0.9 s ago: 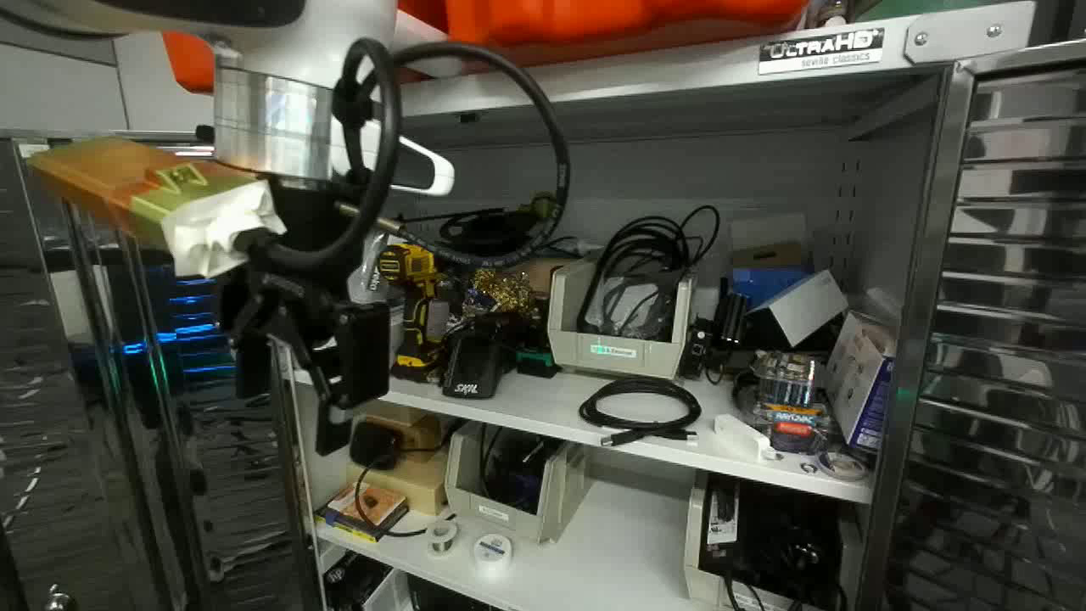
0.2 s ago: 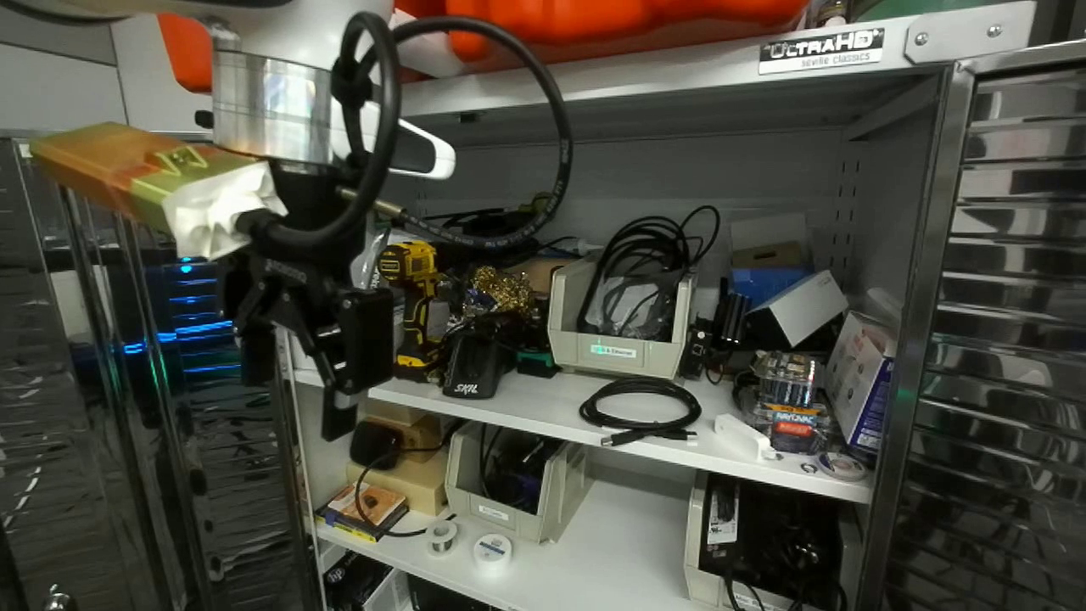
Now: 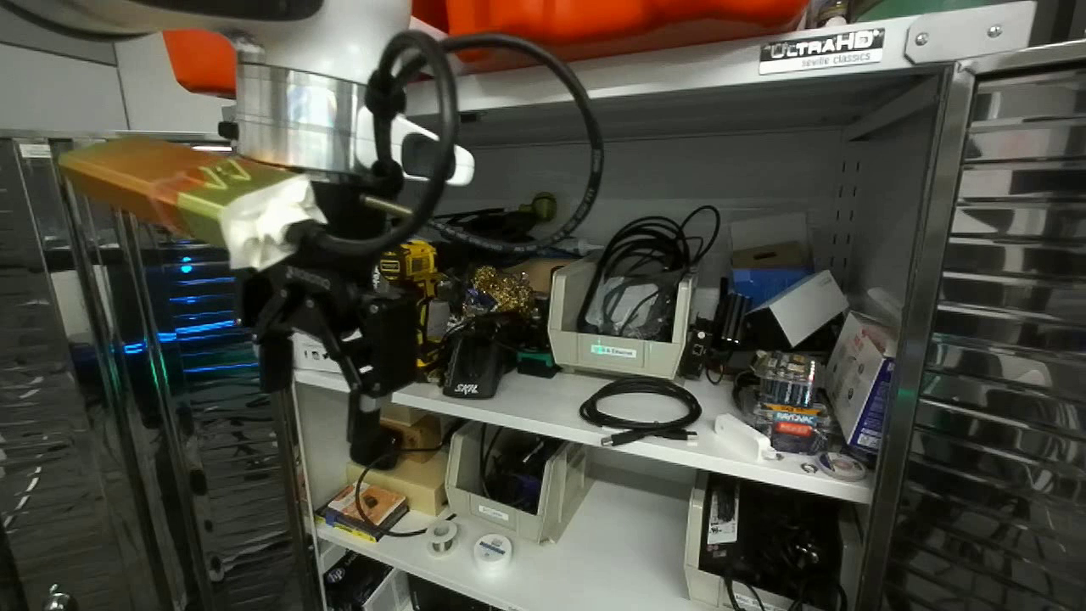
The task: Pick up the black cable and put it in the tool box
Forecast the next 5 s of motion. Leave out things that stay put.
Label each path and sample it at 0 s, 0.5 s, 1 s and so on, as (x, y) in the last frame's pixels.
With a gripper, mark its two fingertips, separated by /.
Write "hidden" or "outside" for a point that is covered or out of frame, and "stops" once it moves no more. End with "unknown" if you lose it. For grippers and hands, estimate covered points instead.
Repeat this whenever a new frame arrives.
coiled black cable: (640, 409) (640, 409) (640, 409) (640, 409) (640, 409) (639, 410) (637, 413) (635, 416) (613, 426) (586, 420) (592, 378)
gripper: (363, 436)/(282, 392) (482, 472)/(388, 439) (598, 472)/(515, 454) (675, 445)/(598, 425) (684, 447)/(620, 418) (687, 437)/(631, 405) (688, 457)/(633, 425) (674, 447)/(645, 431) (659, 446)/(650, 441) (629, 455)/(620, 450) (635, 366)/(625, 362)

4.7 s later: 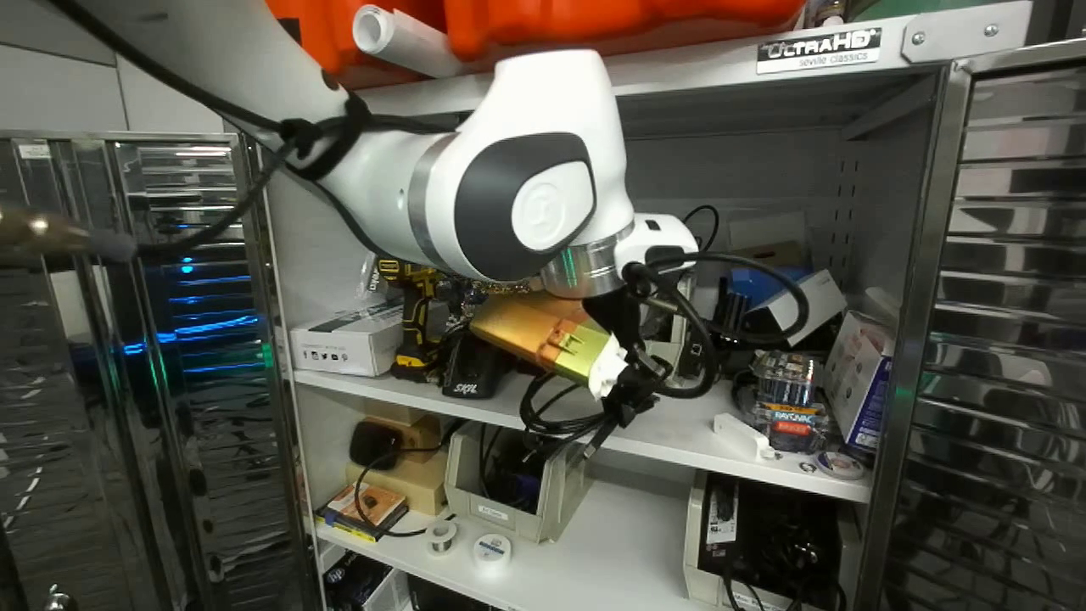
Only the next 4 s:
coiled black cable: (575, 411) (606, 349) (626, 309) (629, 302) (628, 309) (629, 306) stops
gripper: (627, 422)/(617, 418) (630, 336)/(620, 333) (633, 279)/(625, 277) (668, 270)/(660, 268) (670, 297)/(662, 295) (668, 295)/(642, 289) (651, 277)/(596, 265) (589, 356)/(524, 331) (399, 447)/(319, 389)

